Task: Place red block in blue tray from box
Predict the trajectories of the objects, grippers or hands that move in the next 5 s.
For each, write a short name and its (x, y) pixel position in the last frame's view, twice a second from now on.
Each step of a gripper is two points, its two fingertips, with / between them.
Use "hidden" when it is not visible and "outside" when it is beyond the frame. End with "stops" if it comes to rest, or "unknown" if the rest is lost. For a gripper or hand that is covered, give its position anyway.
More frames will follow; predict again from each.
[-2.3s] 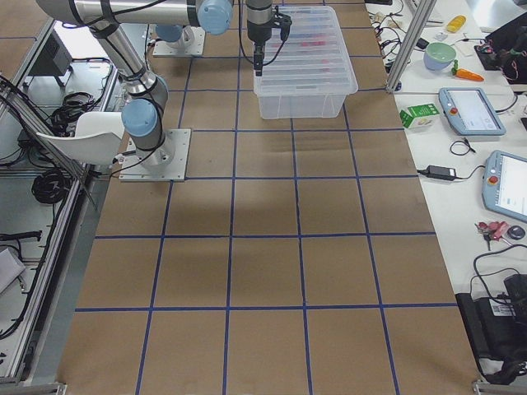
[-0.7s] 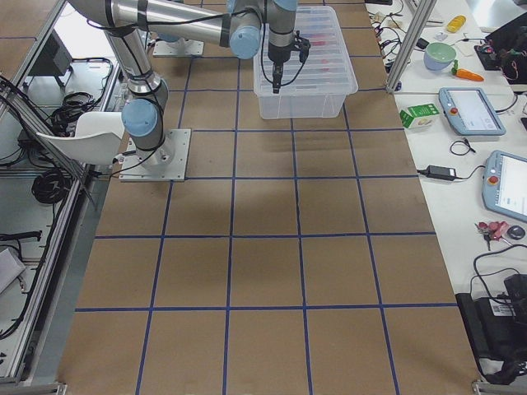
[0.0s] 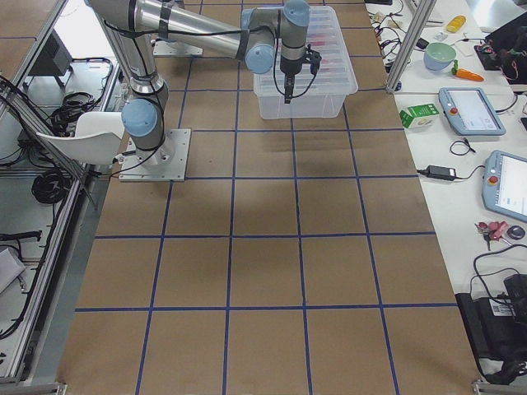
clear plastic box lid: (300, 49) (300, 51) (300, 53) (301, 56) (302, 62) (302, 68) (303, 74) (304, 78) stops
robot's left gripper: outside outside outside outside outside outside outside outside/(283, 9) (280, 7)/(281, 17) (281, 14)/(282, 24) (281, 25)/(282, 35)
robot's right gripper: (289, 85)/(287, 102) (290, 90)/(289, 107) (294, 94)/(293, 110) (296, 100)/(293, 117) (296, 108)/(294, 125) (296, 113)/(294, 129) (296, 121)/(295, 138) (296, 128)/(295, 146) (295, 130)/(294, 148) (290, 119)/(289, 137) (293, 101)/(292, 120)

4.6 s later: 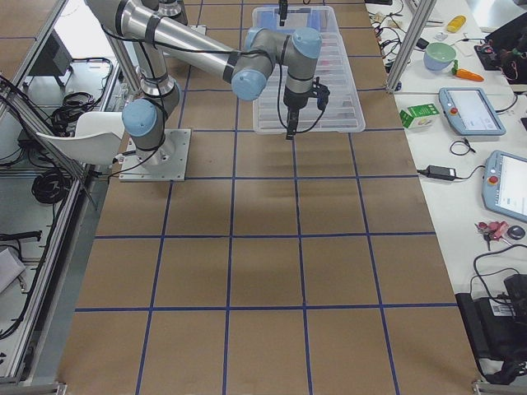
red block: hidden hidden hidden hidden hidden hidden hidden (286, 19) (286, 14) (286, 8) (287, 3)
robot's left gripper: (281, 17)/(282, 27) (281, 27)/(281, 37) (280, 31)/(281, 42) (277, 36)/(279, 46) (277, 40)/(278, 50) (276, 46)/(277, 51) (279, 41)/(280, 45) (283, 23)/(284, 27) (288, 0)/(288, 4) outside (286, 3)/(286, 6)
robot's right gripper: (289, 114)/(288, 132) (294, 100)/(293, 119) (294, 100)/(293, 120) (293, 105)/(292, 124) (290, 108)/(289, 127) (289, 109)/(289, 127) (289, 109)/(289, 128) (291, 121)/(291, 139) (295, 135)/(297, 154) stops

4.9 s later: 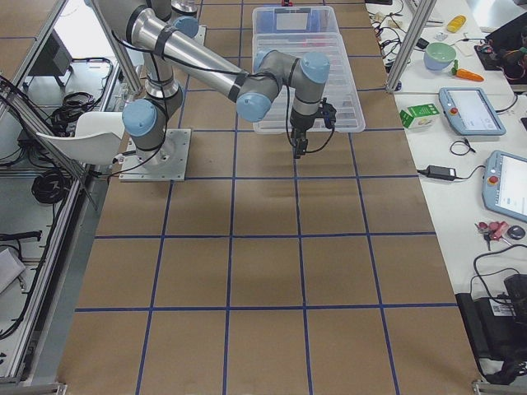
clear plastic box lid: (304, 81) (304, 78) (303, 71) (302, 63) (301, 55) (300, 53) stops
robot's left gripper: (286, 0)/(286, 3) (285, 11)/(285, 14) (287, 11)/(286, 16) outside/(286, 6) outside outside outside stops
robot's right gripper: (294, 139)/(297, 158) (296, 133)/(299, 152) (297, 124)/(299, 142) (296, 114)/(298, 133) (296, 105)/(296, 123) (295, 99)/(294, 116) (294, 97)/(294, 114) (294, 97)/(294, 114) (292, 90)/(292, 107) (282, 73)/(281, 91) (272, 65)/(269, 82)

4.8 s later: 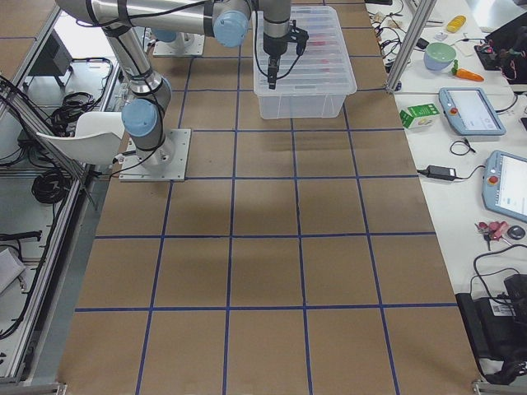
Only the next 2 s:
robot's right gripper: (275, 70)/(272, 87) (270, 60)/(267, 78) stops

